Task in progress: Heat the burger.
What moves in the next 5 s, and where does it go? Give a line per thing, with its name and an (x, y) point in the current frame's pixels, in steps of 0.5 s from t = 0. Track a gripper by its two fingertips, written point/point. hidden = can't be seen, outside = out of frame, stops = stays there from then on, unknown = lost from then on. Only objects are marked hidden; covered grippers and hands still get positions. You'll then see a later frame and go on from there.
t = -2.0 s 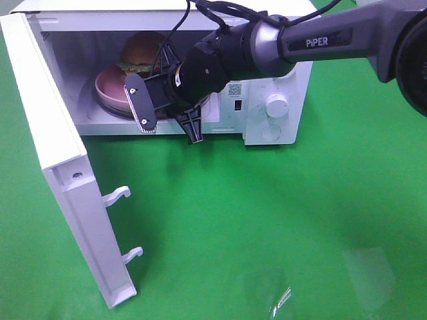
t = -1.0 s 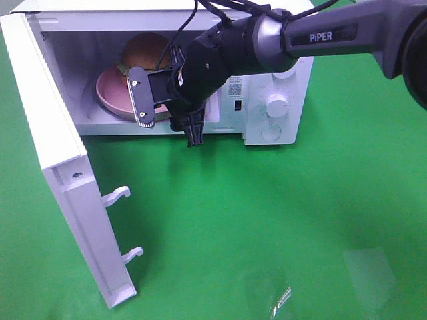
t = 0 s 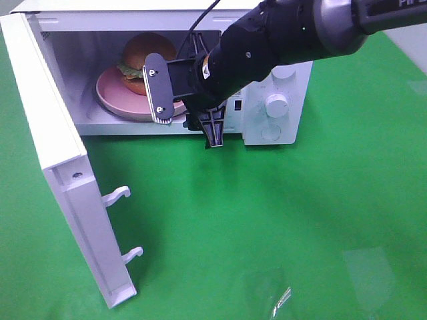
right gripper: (185, 68)/(186, 125) (210, 73)/(207, 135) (236, 82)/(227, 141) (275, 111)/(256, 139) (340, 148)/(318, 189) (422, 207)/(389, 234) outside outside outside outside outside

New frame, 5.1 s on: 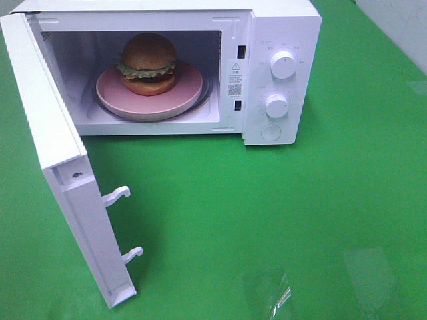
white microwave door: (65, 158) (65, 158) (65, 158) (65, 158) (65, 158) (65, 158) (70, 155) (93, 137) (116, 120) (129, 100) (132, 88)
left gripper: outside outside outside outside outside outside outside outside (82, 119)/(84, 126) (107, 106)/(109, 114) (142, 93)/(144, 101)

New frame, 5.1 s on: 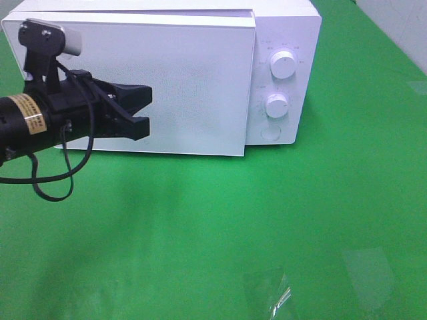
left gripper: (149, 90)/(151, 98) (182, 86)/(184, 94) (197, 70)/(199, 77) (209, 64)/(211, 71) (221, 63)/(223, 70) (227, 100)/(229, 107) (152, 113)/(188, 140) (71, 121)/(95, 158) (7, 127)/(20, 172) outside outside

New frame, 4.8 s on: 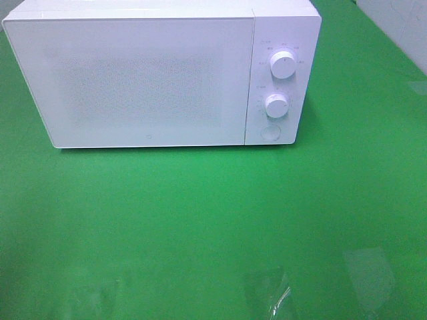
right gripper: outside outside outside outside outside outside outside outside outside (418, 59)/(426, 61) (378, 93)/(426, 99)

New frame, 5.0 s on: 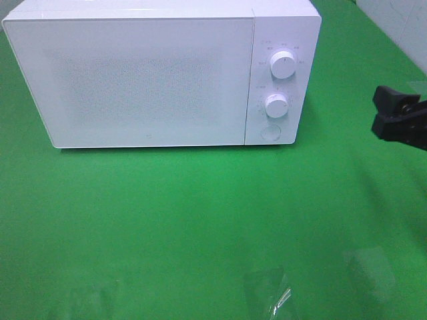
right gripper: (378, 93)/(426, 99) (325, 129)/(388, 132) (294, 114)/(359, 117) (268, 116)/(332, 118) (264, 101)/(318, 103) (262, 97)/(312, 100) (253, 102)/(305, 103) (250, 105)/(301, 106) (254, 103)/(298, 104) (265, 102)/(288, 106) (270, 97)/(283, 114)

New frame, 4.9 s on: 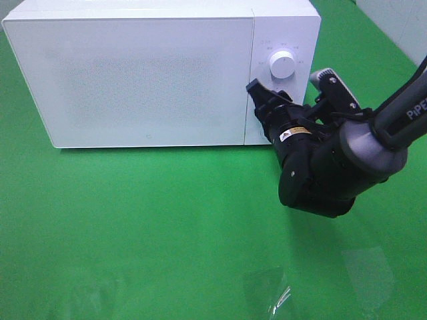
right gripper: (268, 97)/(285, 113) (277, 95)/(276, 117) (278, 95)/(274, 117) (278, 95)/(274, 117) (276, 93)/(272, 119) (265, 84)/(265, 143) (241, 104)/(263, 142) (233, 129)/(254, 117) (263, 139)/(277, 118) (322, 150)/(338, 135) (381, 160)/(400, 152)

